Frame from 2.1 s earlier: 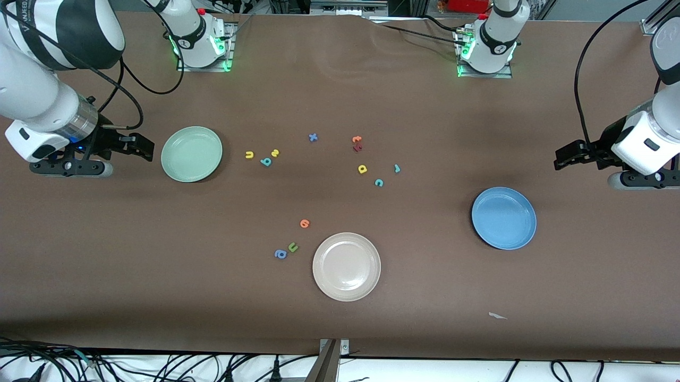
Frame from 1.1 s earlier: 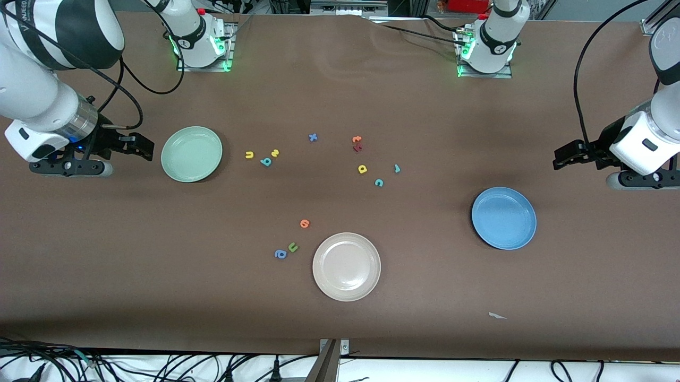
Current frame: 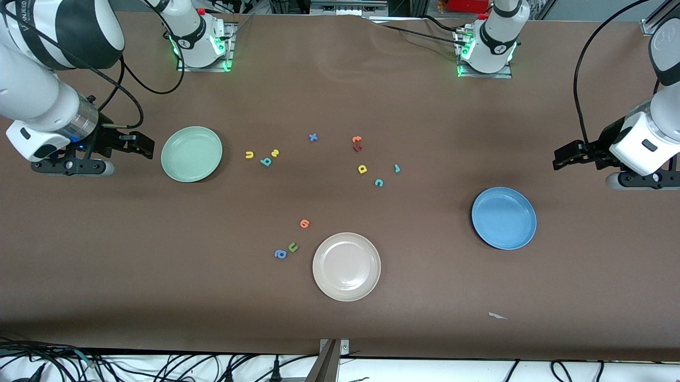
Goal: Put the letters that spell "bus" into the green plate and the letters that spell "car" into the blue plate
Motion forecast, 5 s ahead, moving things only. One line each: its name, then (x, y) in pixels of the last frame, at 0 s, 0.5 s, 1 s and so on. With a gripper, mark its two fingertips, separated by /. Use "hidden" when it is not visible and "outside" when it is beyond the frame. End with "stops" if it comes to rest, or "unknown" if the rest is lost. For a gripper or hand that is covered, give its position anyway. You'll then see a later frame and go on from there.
robot's left gripper: (555, 166)/(594, 166) (555, 166)/(594, 166) (555, 166)/(594, 166) (555, 166)/(594, 166) (555, 166)/(594, 166) (555, 166)/(594, 166) (546, 164)/(585, 164) (470, 174)/(504, 172) (418, 171)/(446, 164) (387, 174)/(413, 169) (386, 173)/(409, 170)
robot's right gripper: (112, 154)/(150, 156) (113, 151)/(151, 152) (113, 150)/(151, 152) (113, 150)/(151, 152) (114, 149)/(152, 152) (118, 147)/(155, 152) (164, 134)/(197, 147) (208, 133)/(233, 149) (225, 136)/(246, 152) (237, 140)/(254, 154) (238, 141)/(254, 155)

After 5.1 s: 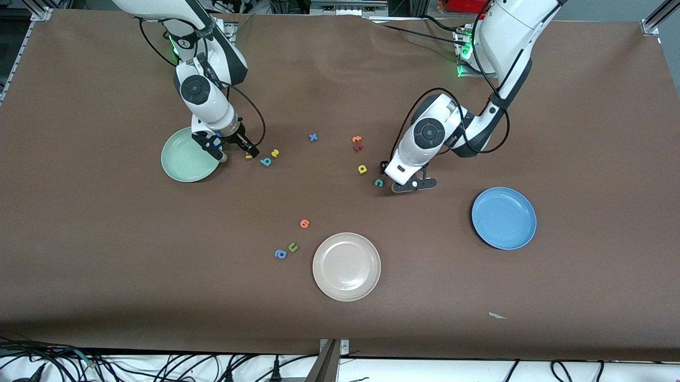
yellow letter u: (250, 155) (249, 155) (247, 155) (246, 154) (246, 154) (245, 154) (244, 154) (244, 153) (233, 151) (191, 148) (180, 153)
robot's left gripper: (386, 173)/(408, 170) (389, 171)/(402, 170) (391, 171)/(398, 170) (392, 170)/(397, 170) (398, 175)/(403, 174) (446, 193)/(452, 193) (494, 205)/(500, 206) (479, 208)/(501, 211) (415, 204)/(443, 200) (372, 187)/(397, 179) (368, 185)/(391, 176)
robot's right gripper: (239, 141)/(255, 155) (241, 143)/(256, 155) (244, 146)/(254, 153) (245, 146)/(254, 154) (242, 148)/(253, 155) (241, 149)/(250, 156) (241, 149)/(252, 156) (243, 151)/(250, 155) (237, 147)/(243, 151) (177, 148)/(186, 152) (171, 152)/(179, 155)

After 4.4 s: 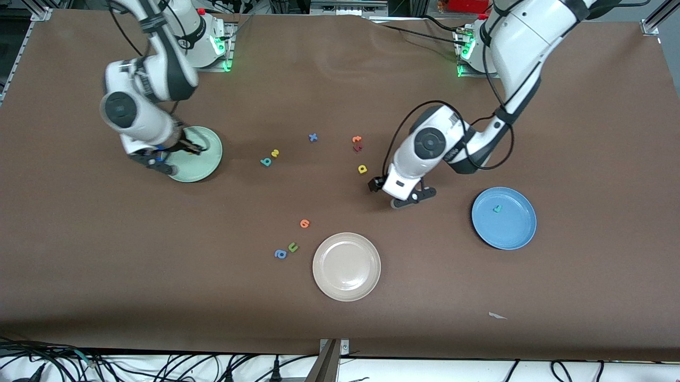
yellow letter u: (192, 147) (182, 153) (175, 156) stops
yellow letter s: (275, 153) (275, 153) (275, 153) (275, 153) (275, 153) (275, 153) (275, 153) (275, 153) (274, 154) (272, 154) (259, 151)
robot's left gripper: (375, 188)/(400, 180) (368, 185)/(392, 175) (369, 182)/(386, 175) (372, 182)/(383, 177) (374, 181)/(381, 178) (377, 185)/(384, 182) (417, 202)/(425, 200) (473, 214)/(482, 213) (488, 212)/(507, 216) (416, 203)/(443, 198) (370, 181)/(394, 170)
robot's right gripper: (187, 148)/(195, 151) (169, 151)/(178, 154) (165, 152)/(183, 157) (184, 148)/(210, 157) (234, 139)/(256, 153) (260, 141)/(279, 155) (268, 143)/(284, 155) (269, 143)/(284, 154) (267, 145)/(281, 155) (272, 149)/(278, 154) (266, 148)/(271, 152)

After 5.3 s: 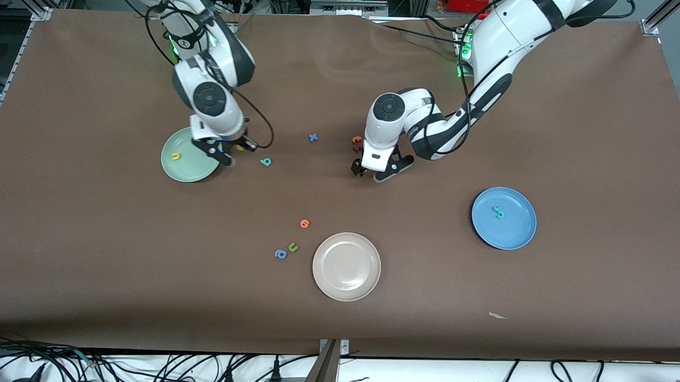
yellow letter s: (240, 147) hidden (191, 150) (191, 151) (191, 151) (191, 151) (191, 151) (191, 151) (191, 151) (191, 151) hidden
yellow letter a: (362, 169) (362, 169) (362, 169) hidden hidden hidden hidden hidden (496, 220) stops
robot's left gripper: (360, 173)/(383, 161) (355, 170)/(375, 159) (353, 173)/(370, 163) (356, 172)/(363, 168) (361, 175)/(368, 171) (414, 198)/(422, 194) (467, 210)/(476, 209) (495, 208)/(509, 210) (493, 212)/(524, 215) (512, 211)/(544, 211) (545, 194)/(579, 194)
robot's right gripper: (240, 143)/(245, 146) (183, 144)/(190, 146) (184, 143)/(190, 145) (173, 142)/(197, 150) (216, 143)/(241, 151) (236, 151)/(260, 158) (252, 153)/(275, 162) (254, 155)/(276, 163) (261, 158)/(270, 162) (257, 156)/(263, 159) (231, 151)/(236, 154)

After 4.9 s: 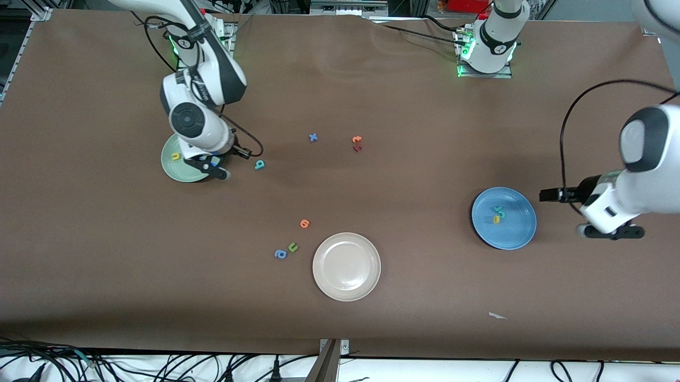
teal letter b: (259, 164) (259, 164) (259, 164) (258, 165) hidden (209, 150) stops
robot's left gripper: (542, 197)/(576, 197) (570, 170)/(610, 171) (567, 165)/(608, 166) stops
robot's right gripper: (234, 151)/(240, 153) (232, 153)/(245, 159) (249, 158)/(265, 167) (257, 163)/(265, 167) (245, 154)/(253, 158) (202, 143)/(210, 147) (194, 142)/(202, 145) (180, 138)/(204, 147) (138, 131)/(170, 138) (87, 125)/(124, 128) (46, 116)/(89, 120)

